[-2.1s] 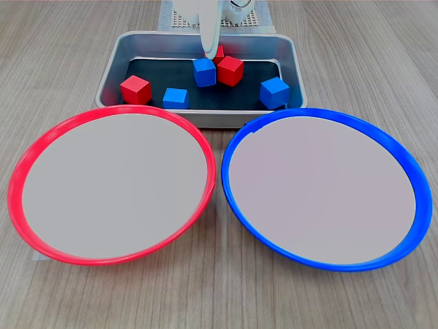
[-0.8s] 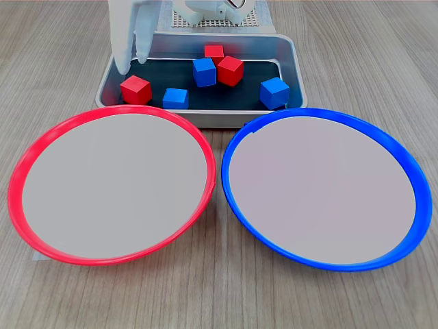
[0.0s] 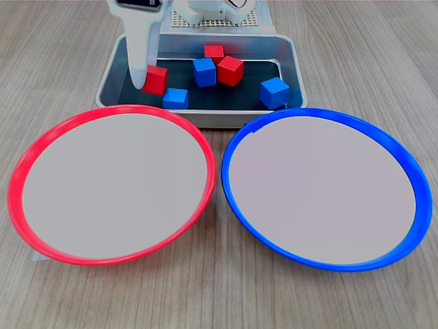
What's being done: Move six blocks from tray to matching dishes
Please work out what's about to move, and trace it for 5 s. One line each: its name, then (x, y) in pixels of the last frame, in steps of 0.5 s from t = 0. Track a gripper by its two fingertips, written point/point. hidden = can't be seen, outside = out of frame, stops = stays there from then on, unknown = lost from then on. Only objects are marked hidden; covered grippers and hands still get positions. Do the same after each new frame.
red block: (154, 80) (132, 172) (124, 216) stops
blue block: (176, 101) (176, 101) (176, 101) (176, 100) (195, 99) (312, 118) (317, 201) (316, 199) (314, 199) (311, 199) (307, 200)
blue block: (274, 93) (274, 93) (274, 93) (274, 93) (274, 93) (274, 93) (274, 93) (274, 93) (299, 119) (333, 155) (351, 181)
white robot gripper: (139, 88)/(151, 73) (126, 127)/(135, 104) (151, 63)/(153, 61) (158, 93)/(164, 72) (194, 109)/(194, 88) (317, 110)/(296, 96) (272, 76)/(263, 72) (269, 92)/(250, 76) (294, 112)/(264, 92) (329, 134)/(287, 114) (326, 130)/(288, 113)

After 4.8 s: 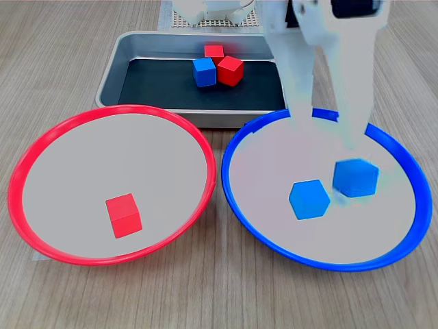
blue block: (309, 199) (303, 200) (299, 201) stops
blue block: (356, 178) (340, 186) (331, 191) (331, 191) (331, 191) (331, 191) (331, 191) (331, 191) (332, 193) (334, 201) (337, 208)
red block: (230, 71) (230, 71) (230, 71) (230, 68) (190, 101) (110, 174) (109, 176) stops
blue block: (204, 72) (204, 72) (204, 72) (204, 72) (204, 72) (204, 72) (204, 73) (204, 73) (224, 92) (271, 137) (318, 182)
white robot gripper: (352, 148)/(302, 128) (276, 95)/(258, 82) (227, 68)/(231, 54) (222, 75)/(232, 54) (177, 102)/(196, 79) (91, 150)/(127, 120) (138, 124)/(155, 98) (184, 98)/(184, 76) (212, 77)/(201, 59) (213, 61)/(204, 49) (214, 46)/(206, 40)

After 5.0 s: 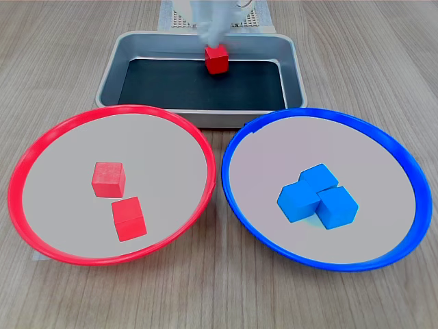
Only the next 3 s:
red block: (216, 60) (216, 60) (216, 60) (218, 62) (143, 164) (139, 178) (134, 191)
white robot gripper: (214, 46)/(206, 40) (220, 56)/(203, 44) (226, 65)/(199, 48) (222, 74)/(210, 54) (130, 141)/(136, 115) (159, 98)/(164, 87) (188, 55)/(192, 59)

